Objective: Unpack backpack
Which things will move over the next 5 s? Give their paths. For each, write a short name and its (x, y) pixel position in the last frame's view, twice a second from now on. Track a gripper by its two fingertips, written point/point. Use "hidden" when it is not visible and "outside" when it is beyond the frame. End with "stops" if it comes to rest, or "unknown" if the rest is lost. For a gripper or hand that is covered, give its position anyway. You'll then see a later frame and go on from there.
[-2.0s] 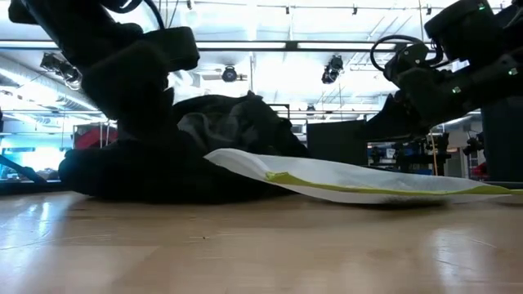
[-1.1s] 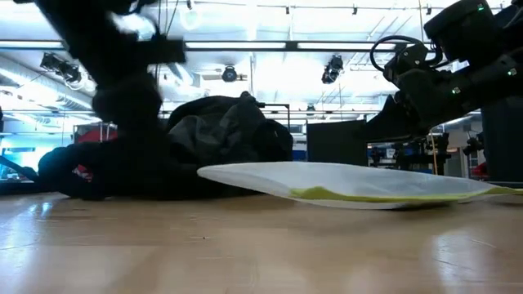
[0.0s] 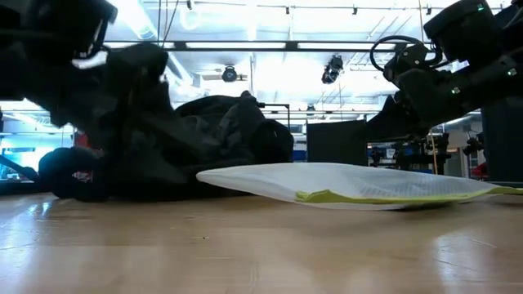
black backpack: (173, 152) (176, 152) (188, 152) (194, 152) (198, 153) (203, 154) (203, 154) (201, 154) (197, 154) stops
white mesh pouch with yellow zipper: (358, 185) (358, 185) (359, 185) (324, 162) (282, 135) (242, 109) (216, 96) (206, 95) (197, 98) (200, 114) (224, 60)
left gripper: (198, 188)/(208, 162) (196, 186)/(218, 159) (233, 189)/(256, 164) (229, 147)/(245, 128) (218, 97)/(228, 87) (207, 51)/(211, 48) (199, 44)/(203, 41) (203, 39)/(207, 35) (207, 34)/(211, 30) (191, 44)/(195, 40) (199, 3)/(203, 3)
right gripper: (355, 138)/(353, 132) (354, 137)/(352, 132) (354, 137)/(352, 131) (346, 115)/(345, 108) (337, 90)/(337, 82) (327, 69)/(328, 59) (310, 106)/(310, 93) (305, 142)/(306, 131) (281, 131)/(294, 139) (278, 82)/(287, 82) (291, 10)/(297, 8)

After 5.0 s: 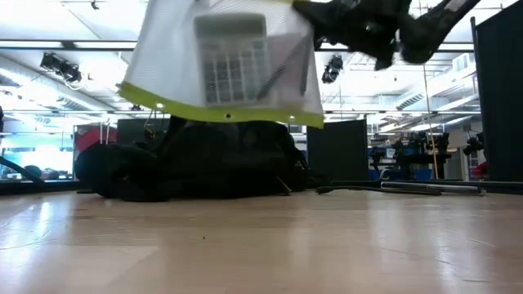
white mesh pouch with yellow zipper: (226, 56) (229, 75) (216, 110) (203, 146) (194, 169) (193, 167) (192, 168) (190, 166) (187, 166) (187, 169) (190, 171)
left gripper: (200, 0)/(204, 0) (216, 0)/(220, 0) (219, 22)/(225, 19) (222, 46)/(228, 39) (247, 79)/(254, 70) (318, 132)/(326, 124) (332, 146)/(342, 138) (310, 141)/(317, 134) (292, 139)/(299, 133) (306, 143)/(312, 136) (333, 151)/(339, 143)
right gripper: (292, 5)/(297, 3) (304, 47)/(310, 44) (327, 104)/(323, 98) (352, 162)/(336, 154) (360, 194)/(340, 185) (338, 176)/(327, 165) (332, 174)/(324, 163) (331, 164)/(323, 153) (329, 151)/(321, 141) (330, 149)/(323, 139) (339, 164)/(332, 154)

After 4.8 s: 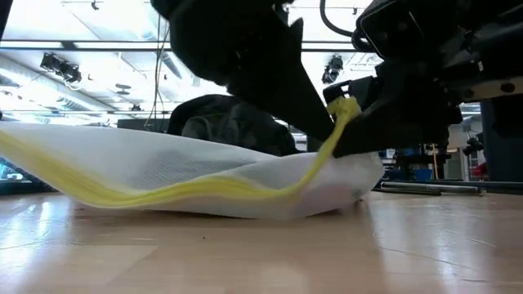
white mesh pouch with yellow zipper: (188, 170) (193, 173) (192, 171) (188, 173) (188, 175) (190, 176) (190, 176) (190, 176) (190, 172) (201, 158) (206, 166)
left gripper: (330, 143)/(337, 136) (338, 167)/(345, 158) (300, 141)/(307, 134) (274, 135)/(281, 129) (269, 129)/(276, 123) (274, 120)/(282, 114) (277, 118)/(285, 113) (268, 119)/(275, 113) (212, 127)/(222, 120) (204, 112)/(211, 105) (251, 118)/(257, 111)
right gripper: (336, 156)/(328, 146) (346, 180)/(338, 169) (339, 155)/(332, 145) (337, 123)/(325, 113) (340, 104)/(332, 86) (335, 103)/(342, 77) (334, 113)/(341, 90) (349, 126)/(342, 112) (340, 108)/(336, 98) (345, 76)/(341, 65) (354, 86)/(350, 74)

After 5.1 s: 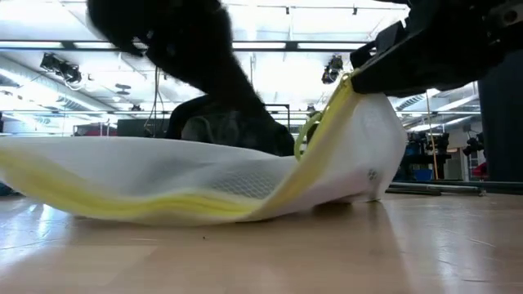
white mesh pouch with yellow zipper: (206, 169) (207, 173) (206, 175) (207, 175) (211, 171) (207, 174) (206, 176) (206, 177) (206, 177) (193, 180) (181, 188)
left gripper: (262, 120)/(268, 114) (246, 60)/(247, 66) (293, 31)/(281, 86) (333, 57)/(310, 130) (335, 110)/(309, 159) (341, 120)/(315, 155) (342, 111)/(320, 137) (332, 127)/(326, 138) (327, 132)/(324, 140) (238, 198)/(250, 184) (115, 238)/(133, 220)
right gripper: (355, 91)/(351, 78) (357, 102)/(352, 90) (353, 105)/(348, 93) (352, 105)/(347, 93) (352, 105)/(347, 93) (352, 105)/(347, 94) (352, 105)/(347, 95) (349, 109)/(344, 97) (351, 111)/(345, 100) (355, 115)/(350, 104) (369, 155)/(364, 145)

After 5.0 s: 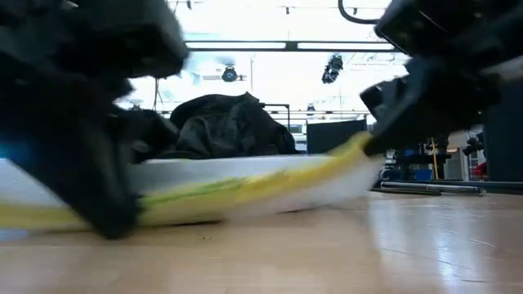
white mesh pouch with yellow zipper: (181, 188) (196, 190) (199, 187) (196, 189) (195, 189) (193, 188) (190, 188) (190, 188) (199, 184) (223, 172) (262, 150)
left gripper: (115, 238)/(133, 220) (5, 186)/(16, 175) outside (11, 154)/(37, 96) (67, 145)/(119, 119) (77, 162)/(131, 135) (75, 186)/(125, 148) (66, 203)/(109, 165) (78, 203)/(105, 178) (132, 174)/(138, 167) (187, 132)/(194, 126)
right gripper: (369, 155)/(364, 145) (412, 190)/(405, 179) (413, 193)/(406, 181) (409, 191)/(403, 180) (405, 188)/(397, 178) (401, 184)/(394, 174) (398, 180)/(391, 169) (397, 178)/(390, 167) (395, 174)/(387, 163) (382, 150)/(375, 141) (340, 75)/(336, 67)

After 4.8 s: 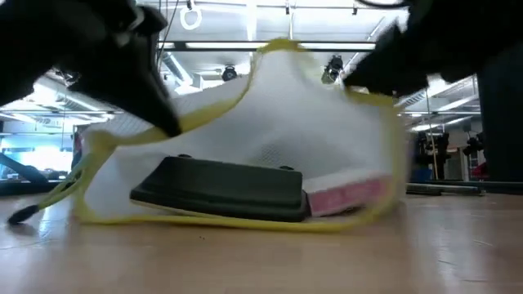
white mesh pouch with yellow zipper: (242, 150) (293, 149) (345, 147) (355, 151) (373, 145) (372, 145) (378, 157) (362, 157) (348, 156) (342, 156) (345, 160)
left gripper: (173, 136)/(180, 130) (209, 125)/(215, 119) (244, 114)/(250, 109) (250, 114)/(256, 109) (295, 95)/(302, 89) (313, 82)/(321, 73) (311, 79)/(320, 71) (305, 83)/(314, 76) (300, 87)/(308, 81) (297, 92)/(304, 85) (297, 92)/(304, 85)
right gripper: (348, 87)/(344, 79) (328, 57)/(325, 49) (307, 27)/(306, 20) (395, 154)/(368, 146) (456, 156)/(443, 149) (441, 167)/(433, 162) (435, 203)/(427, 195) (414, 192)/(407, 185) (397, 180)/(389, 173) (393, 176)/(383, 167) (395, 185)/(388, 180)

